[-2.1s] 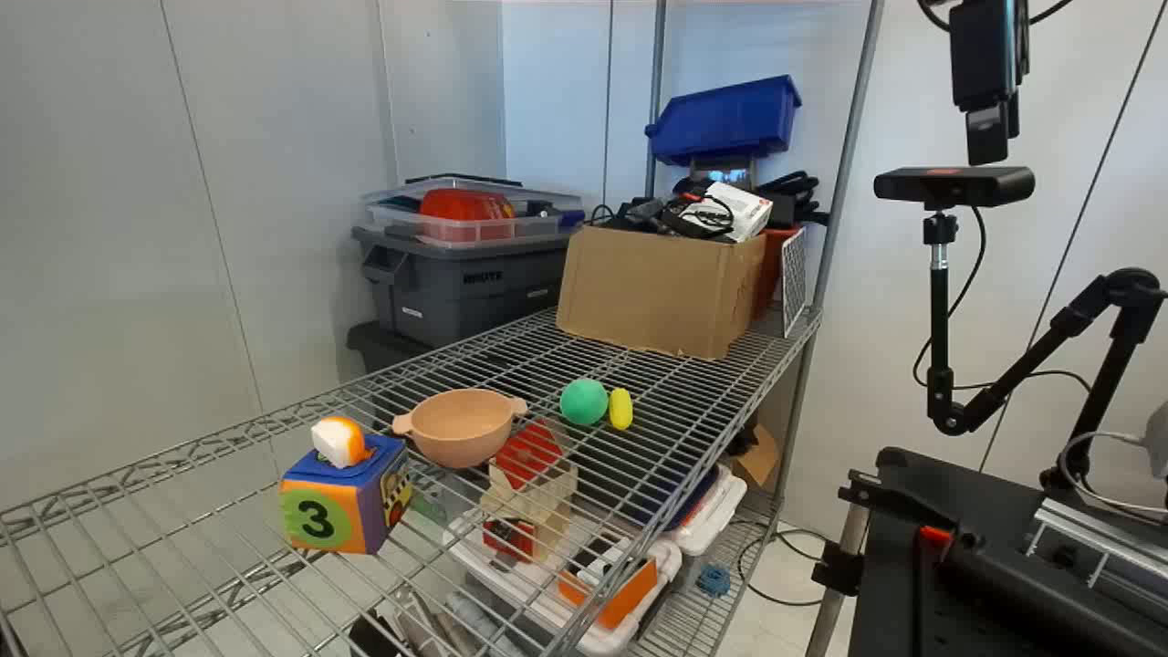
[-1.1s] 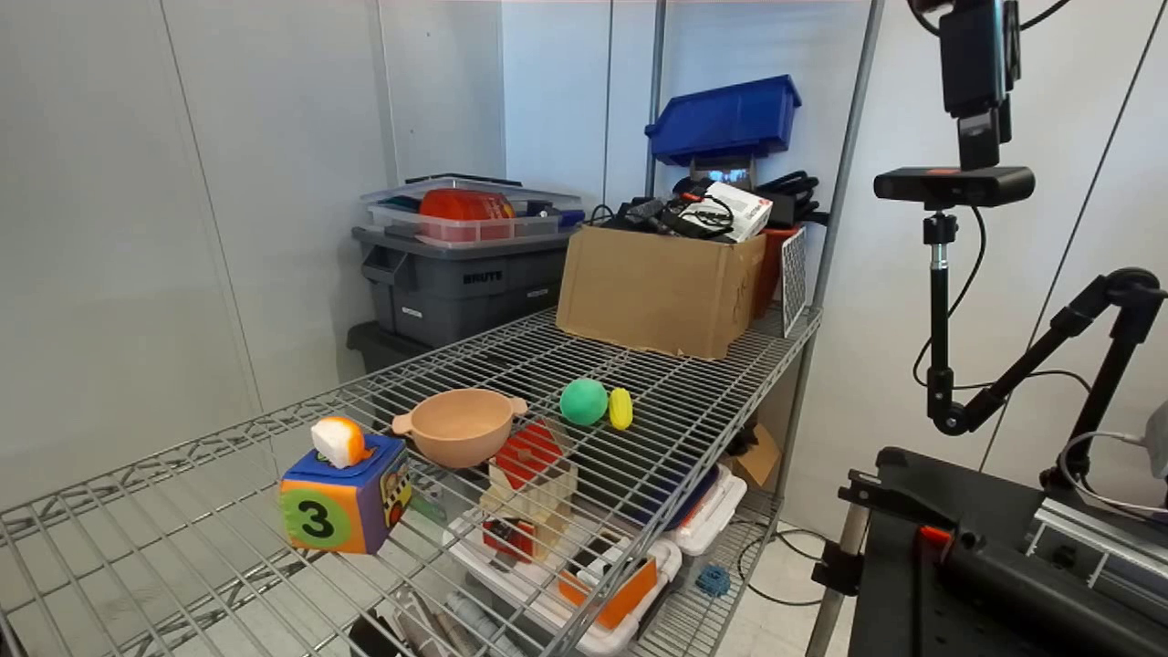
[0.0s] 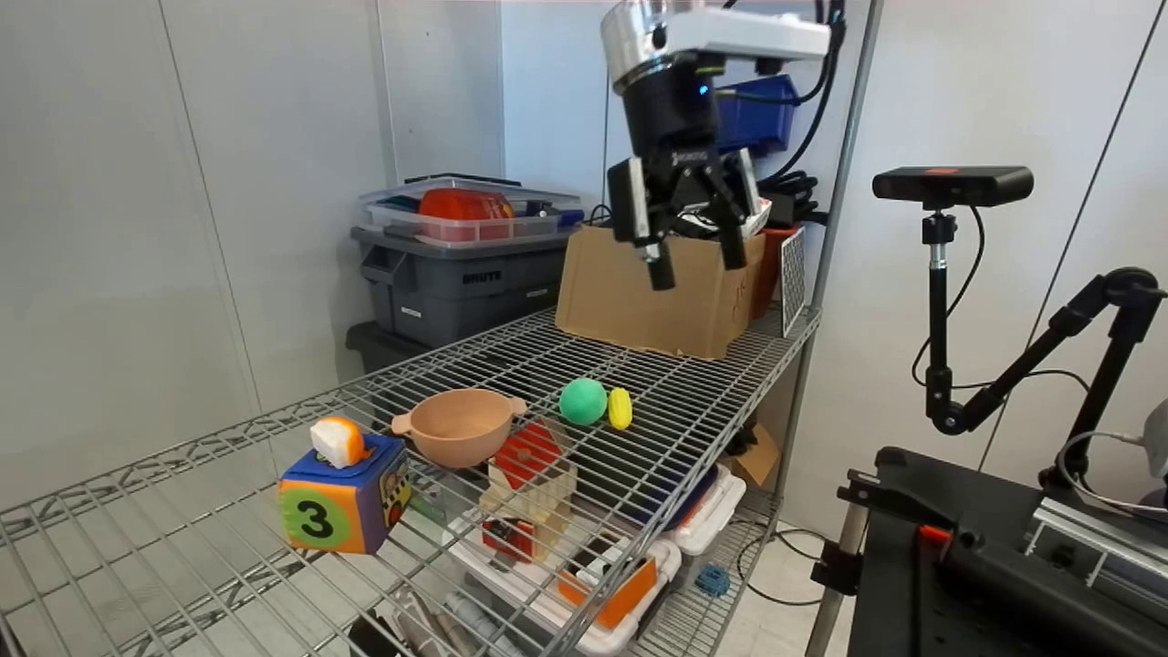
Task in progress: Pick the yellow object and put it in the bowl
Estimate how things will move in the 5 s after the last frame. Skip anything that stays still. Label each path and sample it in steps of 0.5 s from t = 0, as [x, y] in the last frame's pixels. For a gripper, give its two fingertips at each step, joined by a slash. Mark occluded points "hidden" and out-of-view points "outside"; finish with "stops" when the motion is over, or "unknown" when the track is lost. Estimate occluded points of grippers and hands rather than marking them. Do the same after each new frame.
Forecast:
yellow toy corn: [620, 409] [620, 409] [620, 409] [620, 409] [620, 409] [622, 408] [622, 407] [622, 407] [621, 407] [618, 406] [610, 387]
gripper: [734, 269]/[668, 290] [683, 327]/[617, 341] [671, 345]/[611, 353] [662, 382]/[602, 392] [663, 384]/[604, 397] [682, 375]/[625, 391] [678, 376]/[622, 392] [666, 387]/[609, 402] [658, 401]/[609, 413] [635, 405]/[614, 409] [643, 406]/[622, 411]

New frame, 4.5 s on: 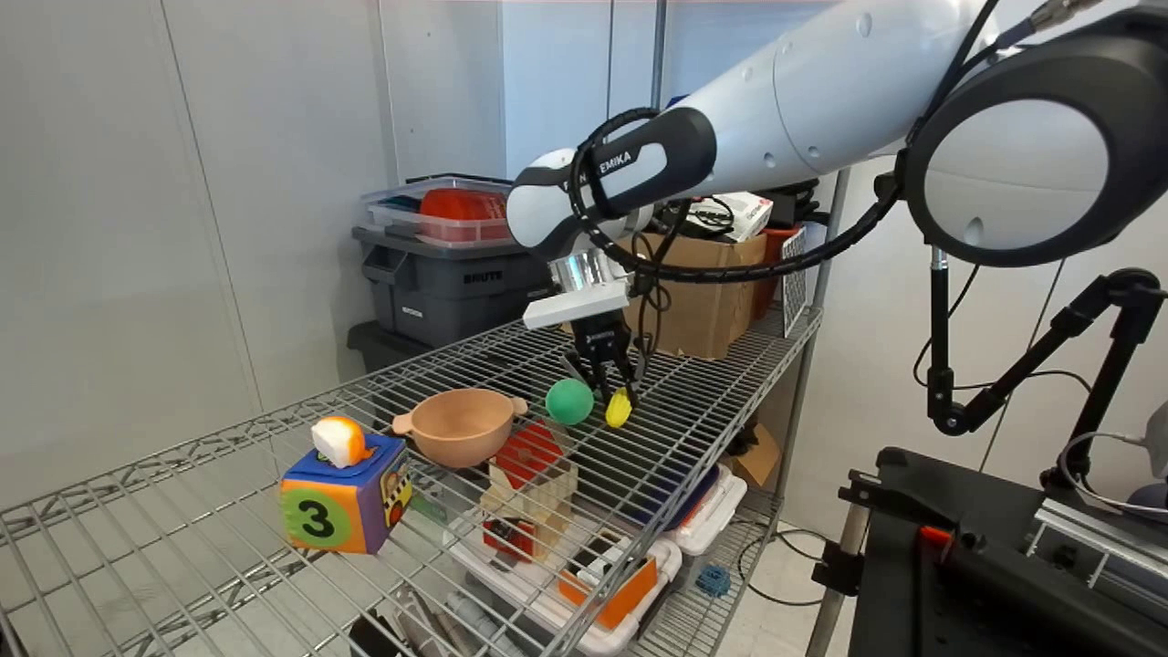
yellow toy corn: [619, 407] [611, 388] [603, 370] [546, 361] [478, 378] [475, 370] [485, 370] [495, 369] [497, 365] [495, 360] [493, 355]
gripper: [635, 405]/[614, 409] [642, 406]/[621, 411] [628, 373]/[605, 379] [565, 358]/[540, 364] [493, 379]/[463, 388] [498, 367]/[469, 376] [502, 361]/[474, 368] [513, 365]/[487, 371] [529, 359]/[506, 363] [523, 353]/[504, 352] [524, 354]/[506, 352]

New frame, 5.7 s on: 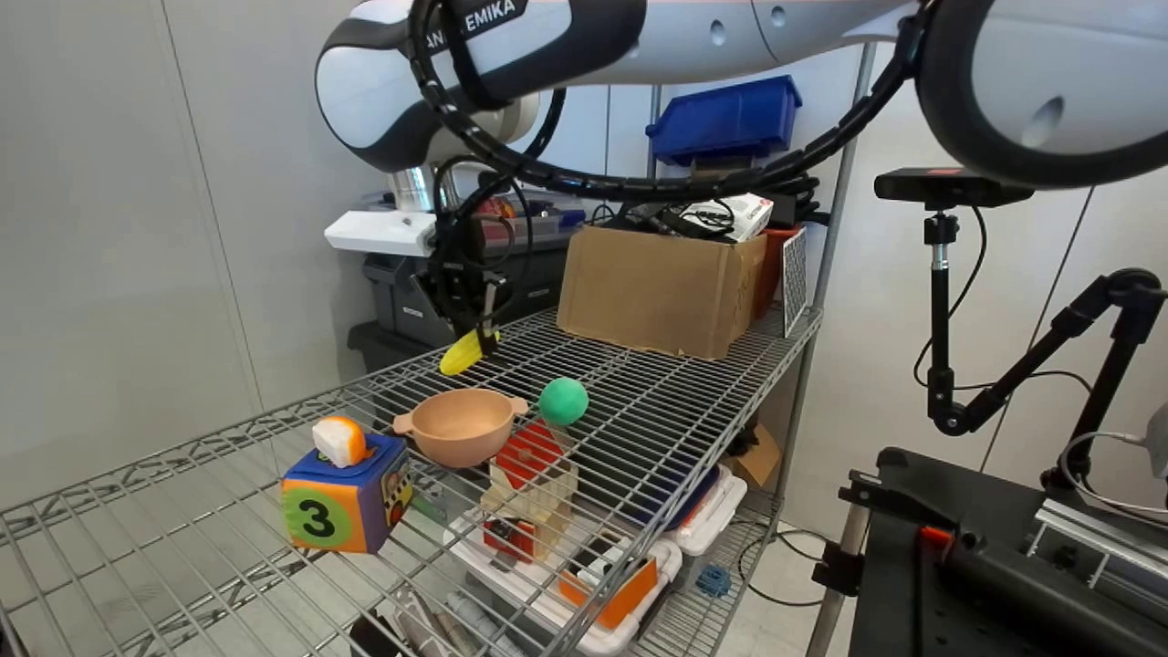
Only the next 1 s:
yellow toy corn: [467, 350] [467, 399] [467, 429]
gripper: [490, 350]/[470, 346] [494, 350]/[444, 342] [491, 359]/[431, 356]

